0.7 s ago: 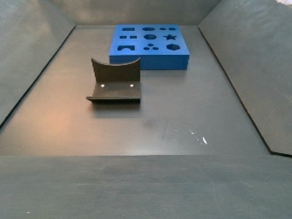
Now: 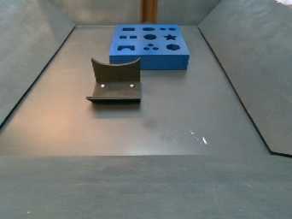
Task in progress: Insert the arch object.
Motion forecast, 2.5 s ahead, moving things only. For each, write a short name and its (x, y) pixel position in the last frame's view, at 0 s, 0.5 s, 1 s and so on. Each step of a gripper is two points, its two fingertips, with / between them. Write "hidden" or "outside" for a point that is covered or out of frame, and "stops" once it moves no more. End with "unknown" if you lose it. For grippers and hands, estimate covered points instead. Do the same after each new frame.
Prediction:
brown arch peg: (149, 2) (138, 11) (129, 18) (126, 23) (128, 26) (129, 29)
robot gripper: outside outside outside (114, 10)/(137, 11) (117, 19)/(139, 19) (118, 25)/(140, 25)

